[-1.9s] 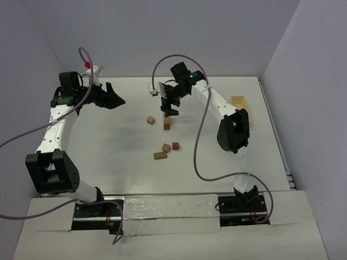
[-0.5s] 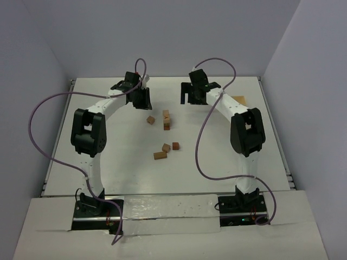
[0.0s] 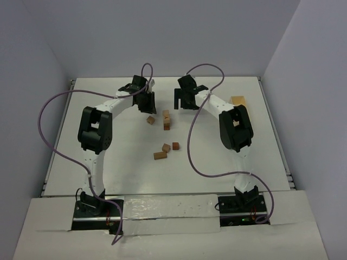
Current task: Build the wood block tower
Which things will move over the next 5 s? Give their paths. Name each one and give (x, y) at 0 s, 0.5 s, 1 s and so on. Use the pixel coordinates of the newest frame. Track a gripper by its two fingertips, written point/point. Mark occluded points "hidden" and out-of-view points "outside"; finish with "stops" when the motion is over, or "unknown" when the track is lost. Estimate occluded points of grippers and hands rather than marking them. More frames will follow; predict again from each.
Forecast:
robot's left gripper: (153, 113)/(156, 113) (154, 120)/(157, 120) (155, 121)/(161, 120) (154, 116)/(160, 116) (154, 117)/(162, 117) (154, 116)/(163, 116) (154, 116)/(163, 116) (148, 112)/(157, 112) (142, 113)/(147, 121) (145, 120)/(145, 130) (146, 121)/(146, 131)
robot's right gripper: (178, 109)/(193, 109) (177, 111)/(192, 111) (175, 113)/(190, 113) (174, 114)/(189, 114) (174, 114)/(189, 115) (173, 114)/(189, 115) (173, 114)/(188, 115) (176, 115)/(191, 116) (187, 105)/(202, 106) (189, 109)/(203, 110) (189, 109)/(203, 110)

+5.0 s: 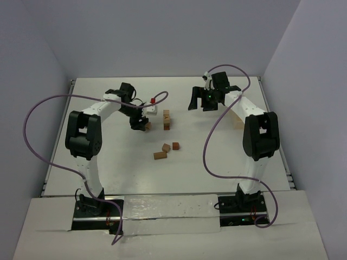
light wooden cube: (148, 126) (148, 126) (148, 126) (150, 126) (154, 109) (159, 102) (163, 105) (164, 106) (165, 107) stops
robot's left gripper: (146, 121)/(146, 130) (148, 120)/(147, 130) (149, 119)/(149, 128) (150, 123)/(150, 128) (154, 114)/(157, 118) (154, 93)/(160, 92) (162, 104)/(168, 104) (162, 105)/(168, 105) stops
robot's right gripper: (189, 109)/(203, 110) (189, 109)/(202, 110) (188, 109)/(202, 110) (188, 110)/(202, 111) (190, 109)/(203, 111) (193, 107)/(207, 109) (197, 105)/(212, 108) (197, 104)/(211, 108) stops

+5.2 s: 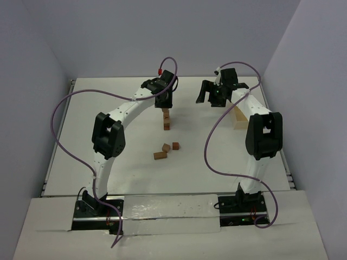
robot's left gripper: (162, 107)/(168, 107) (163, 107)/(169, 108) (163, 107)/(169, 108) (162, 107)/(168, 107) (162, 108)/(168, 108) (162, 108)/(168, 109) (162, 109)/(168, 109) (162, 109)/(169, 110) (158, 109)/(174, 110) (151, 89)/(169, 89) (124, 98)/(140, 95)
robot's right gripper: (197, 102)/(211, 105) (197, 102)/(211, 106) (197, 102)/(211, 106) (197, 102)/(211, 106) (197, 102)/(211, 106) (197, 102)/(211, 106) (197, 102)/(211, 106) (197, 102)/(211, 106) (197, 102)/(211, 106) (196, 107)/(210, 109) (169, 135)/(177, 125)

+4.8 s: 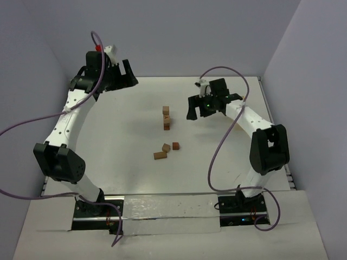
robot's left gripper: (122, 86)/(138, 82) (118, 96)/(134, 92) (108, 94)/(125, 89) (109, 95)/(125, 89) (109, 95)/(125, 89) (109, 95)/(126, 90) (109, 95)/(125, 90) (106, 95)/(123, 89) stops
robot's right gripper: (186, 118)/(199, 114) (165, 143)/(172, 134) (163, 147)/(169, 140) (162, 149)/(168, 141) (161, 152)/(167, 143) (163, 152)/(167, 145) (163, 151)/(167, 146) (167, 136)/(173, 134) (162, 116)/(169, 115) (165, 120)/(172, 119) (164, 118)/(170, 118)

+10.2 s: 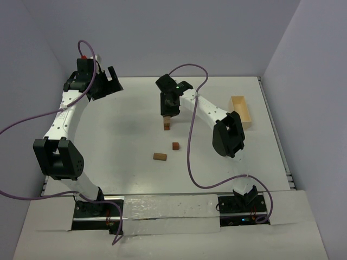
robot's left gripper: (106, 95)/(122, 88) (106, 95)/(122, 88) (107, 94)/(123, 88) (120, 100)/(132, 97) (163, 121)/(163, 121) (165, 125)/(165, 125) (166, 121)/(169, 123) (164, 121)/(170, 124) (165, 120)/(171, 124) (165, 119)/(171, 123) (169, 121)/(173, 124)
robot's right gripper: (164, 116)/(171, 116) (158, 116)/(175, 116) (158, 117)/(175, 117) (163, 122)/(180, 118) (183, 114)/(199, 114) stops

